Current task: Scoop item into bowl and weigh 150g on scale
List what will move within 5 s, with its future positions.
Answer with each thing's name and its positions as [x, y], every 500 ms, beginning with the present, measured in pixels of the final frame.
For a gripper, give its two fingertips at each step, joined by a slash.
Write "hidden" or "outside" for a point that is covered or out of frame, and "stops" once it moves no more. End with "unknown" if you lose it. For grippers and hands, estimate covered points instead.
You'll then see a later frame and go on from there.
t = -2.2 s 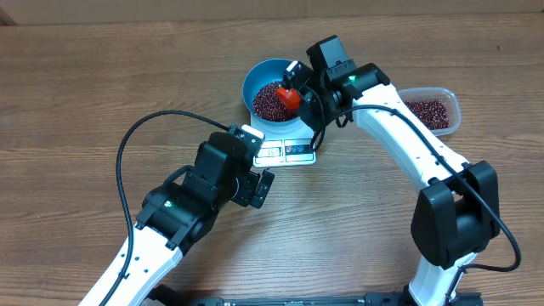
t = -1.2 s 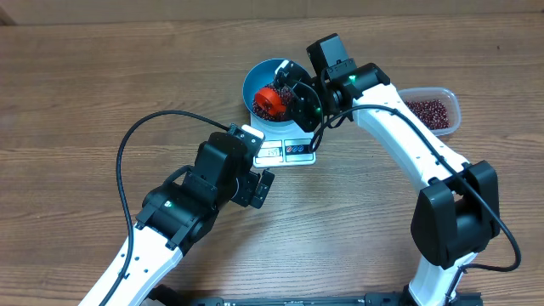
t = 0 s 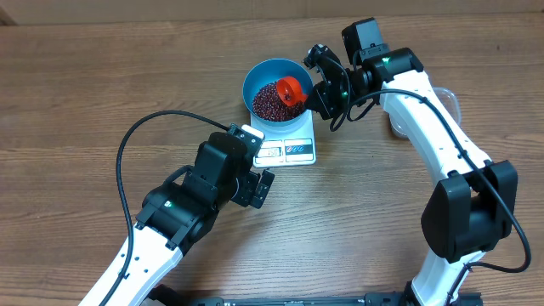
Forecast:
red scoop with blue handle: [297, 94] [296, 94] [298, 93] [307, 87] [364, 75] [447, 85] [443, 93] hidden [416, 108] [428, 122] [430, 123]
robot's right gripper: [309, 104]/[309, 104] [308, 104]/[308, 104] [309, 108]/[309, 108] [318, 97]/[318, 97] [376, 88]/[376, 88] [451, 99]/[451, 99] [448, 106]/[448, 106] [443, 100]/[443, 100] [416, 122]/[416, 122] [407, 129]/[431, 133] [402, 133]/[442, 140]

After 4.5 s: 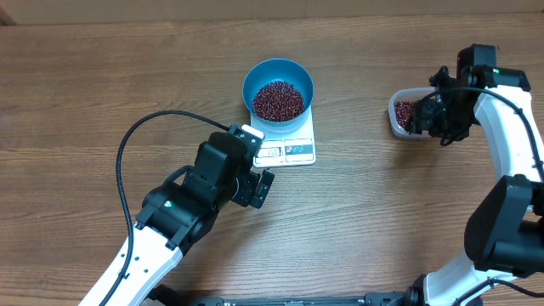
robot's right gripper: [407, 129]/[431, 133] [402, 133]/[442, 140] [417, 131]/[460, 135] [405, 130]/[444, 130] [416, 129]/[462, 126] stops

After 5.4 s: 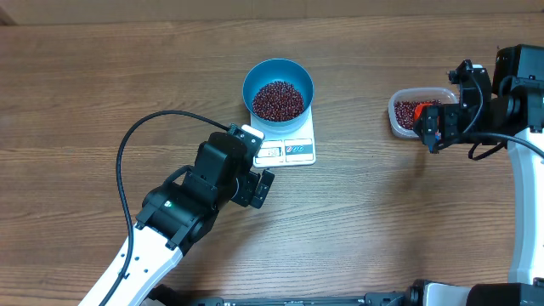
robot's left gripper: [225, 153]/[266, 173] [225, 153]/[266, 173] [225, 153]/[266, 173] [225, 153]/[266, 173] [225, 153]/[266, 173] [225, 153]/[266, 173] [223, 156]/[264, 176] [201, 158]/[246, 175] [170, 166]/[218, 176] [154, 169]/[201, 171] [144, 173]/[189, 172]

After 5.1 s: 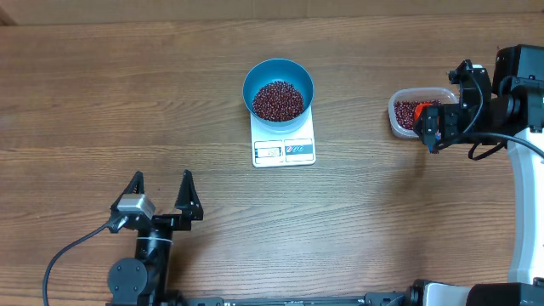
robot's left gripper: [142, 172]/[187, 171] [148, 175]/[192, 173] [150, 179]/[196, 179] [149, 179]/[195, 179] [142, 180]/[187, 178] stops
robot's right gripper: [416, 129]/[462, 126] [416, 129]/[462, 126] [416, 129]/[462, 126] [416, 129]/[462, 126] [416, 129]/[462, 126] [416, 129]/[462, 126] [416, 129]/[462, 126] [416, 129]/[462, 126] [416, 128]/[462, 126] [422, 105]/[471, 98] [406, 111]/[455, 93]

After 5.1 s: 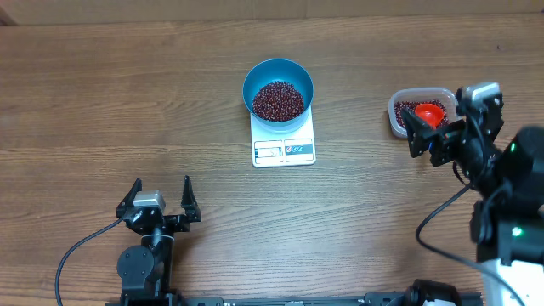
robot's right gripper: [405, 111]/[455, 92] [399, 131]/[450, 112] [397, 145]/[449, 128] [391, 163]/[439, 150] [388, 167]/[433, 155] [385, 176]/[428, 166] [383, 177]/[427, 166] [383, 177]/[427, 166] [390, 172]/[433, 167] [387, 171]/[428, 170] [387, 171]/[428, 170]

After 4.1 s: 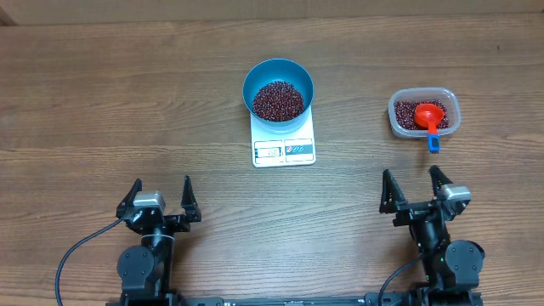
robot's right gripper: [386, 172]/[429, 167] [387, 171]/[428, 170] [387, 171]/[428, 170] [387, 171]/[428, 170] [387, 171]/[428, 170] [387, 171]/[428, 169] [385, 172]/[426, 169] [375, 178]/[418, 166] stops

